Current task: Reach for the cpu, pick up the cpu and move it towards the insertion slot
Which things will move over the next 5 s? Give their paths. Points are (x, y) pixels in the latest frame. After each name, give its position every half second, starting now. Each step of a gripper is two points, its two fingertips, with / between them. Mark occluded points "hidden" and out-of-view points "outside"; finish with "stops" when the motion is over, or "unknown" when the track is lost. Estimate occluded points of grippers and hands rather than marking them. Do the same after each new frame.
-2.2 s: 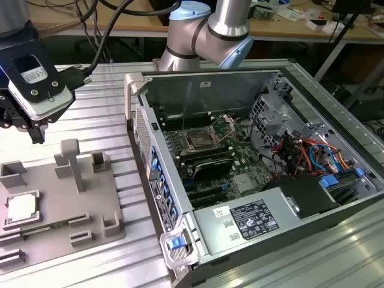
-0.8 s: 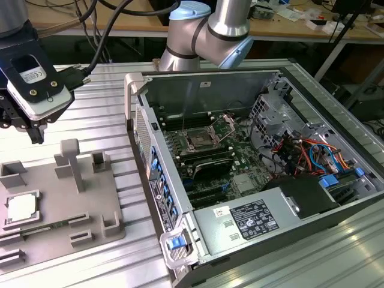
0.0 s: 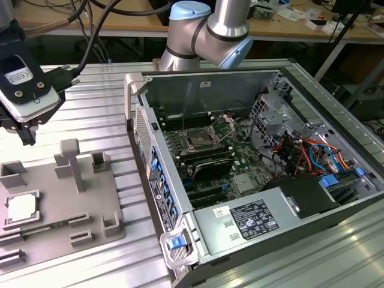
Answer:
gripper: (31, 148)/(31, 148) (28, 148)/(28, 148) (20, 150)/(19, 150) (10, 151)/(10, 151) outside outside (6, 151)/outside (8, 150)/outside (9, 151)/outside (11, 154)/outside (14, 159)/outside

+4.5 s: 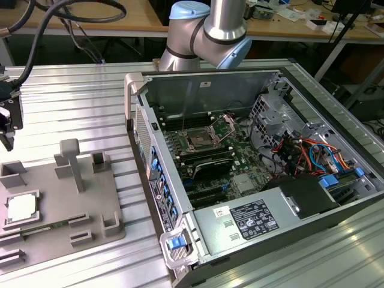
gripper: (11, 154)/outside (14, 159)/outside (16, 167)/outside (17, 175)/outside (18, 181)/outside (23, 184)/outside (26, 187)/outside (28, 189)/outside stops

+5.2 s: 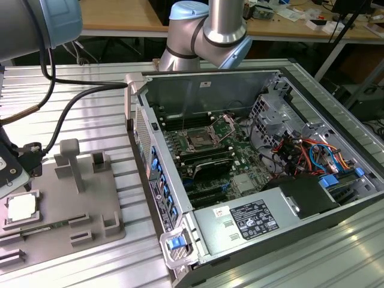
gripper: (30, 191)/outside (30, 191)/outside (31, 193)/outside (33, 196)/outside (35, 197)/outside (35, 197)/outside (35, 197)/outside (37, 200)/(3, 208) (39, 201)/(5, 209) (41, 203)/(7, 211) (41, 204)/(7, 212)

